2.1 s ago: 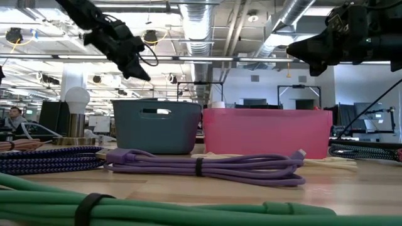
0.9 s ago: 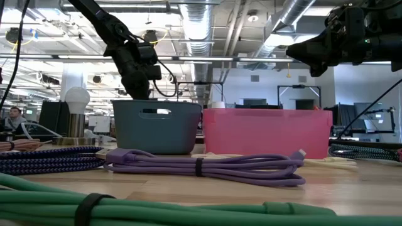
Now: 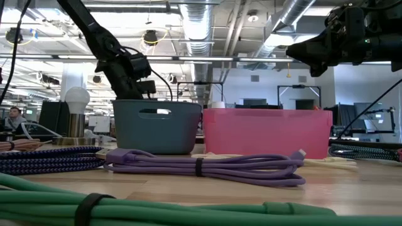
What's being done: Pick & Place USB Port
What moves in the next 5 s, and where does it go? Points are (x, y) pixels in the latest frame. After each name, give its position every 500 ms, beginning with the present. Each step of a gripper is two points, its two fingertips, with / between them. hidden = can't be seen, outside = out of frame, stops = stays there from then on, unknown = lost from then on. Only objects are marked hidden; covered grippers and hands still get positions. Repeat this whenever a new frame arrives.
grey USB cable bundle: hidden hidden hidden hidden hidden (191, 67) (222, 75) (237, 88) (240, 99) (239, 109) (236, 116)
robot's left gripper: (147, 131)/(145, 131) (142, 140)/(141, 141) (143, 146)/(142, 146) (144, 141)/(144, 141) (157, 101)/(157, 101) (175, 67)/(175, 67) (194, 78)/(194, 78) (205, 86)/(204, 86) (216, 96)/(216, 96) (218, 94)/(215, 94) (226, 55)/(225, 56)

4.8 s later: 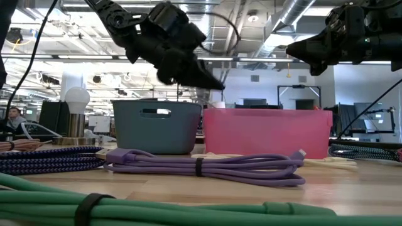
robot's left gripper: (225, 81)/(223, 81) (205, 37)/(205, 37) (164, 29)/(164, 28) (137, 50)/(137, 50) (134, 46)/(134, 46) (134, 52)/(134, 52) stops
robot's right gripper: (287, 47)/(286, 50) (287, 47)/(286, 50) (287, 47)/(286, 50) (287, 45)/(286, 48) (286, 47)/(285, 50) (271, 60)/(271, 63) (259, 80)/(261, 87) (249, 112)/(254, 118) (235, 112)/(239, 119) (235, 112)/(238, 118) (240, 125)/(245, 130)

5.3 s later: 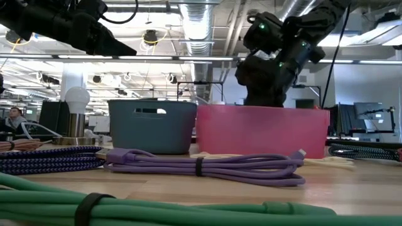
robot's right gripper: (239, 125)/(242, 131) (240, 111)/(243, 120) (242, 88)/(245, 97) (246, 132)/(247, 136) (232, 116)/(233, 119) (224, 119)/(226, 120) (226, 101)/(227, 100) (279, 86)/(280, 87) (286, 73)/(286, 73) (283, 75)/(283, 76) (283, 75)/(283, 75)

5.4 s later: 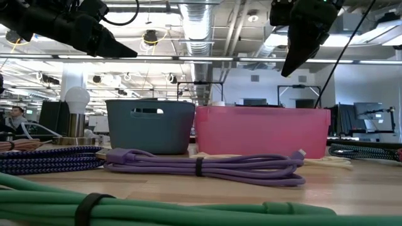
teal braided cable bundle: (368, 152) (368, 152) (368, 152) (368, 152) (368, 152) (368, 152) (369, 152) (370, 152) (364, 136) (341, 103) (283, 63)
robot's right gripper: (283, 75)/(283, 75) (298, 81)/(298, 81) (325, 78)/(325, 78) (336, 87)/(336, 87) (358, 106)/(358, 106) (359, 127)/(361, 128) (360, 145)/(369, 150) (364, 158)/(371, 160) (365, 156)/(365, 156) (318, 100)/(318, 100) (255, 50)/(255, 50)

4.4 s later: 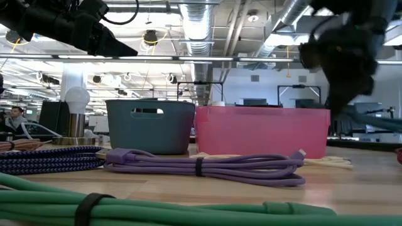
teal braided cable bundle: (357, 117) (297, 66) (247, 65) (197, 67) (165, 77) (167, 104) (169, 106) hidden hidden hidden hidden
robot's right gripper: (329, 117)/(329, 118) (277, 60)/(277, 60) (215, 44)/(215, 45) (177, 43)/(177, 43) (152, 70)/(152, 71) (155, 93)/(155, 94) (157, 96)/(158, 96) (153, 90)/(156, 94) (167, 70)/(169, 77) (209, 40)/(210, 44) (247, 42)/(248, 44)

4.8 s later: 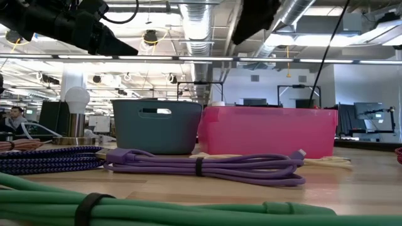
cream USB cable bundle: (271, 161) (271, 161) (271, 161) (271, 161) (271, 161) (271, 161) (271, 161) (271, 161) (271, 161) (272, 159) (276, 148)
robot's right gripper: (234, 40)/(234, 43) (269, 32)/(267, 35) (286, 12)/(283, 19) outside outside (305, 83)/(300, 89) (322, 119)/(318, 120) (320, 126)/(315, 126) (312, 153)/(309, 148) (303, 171)/(302, 165) (307, 160)/(307, 159)

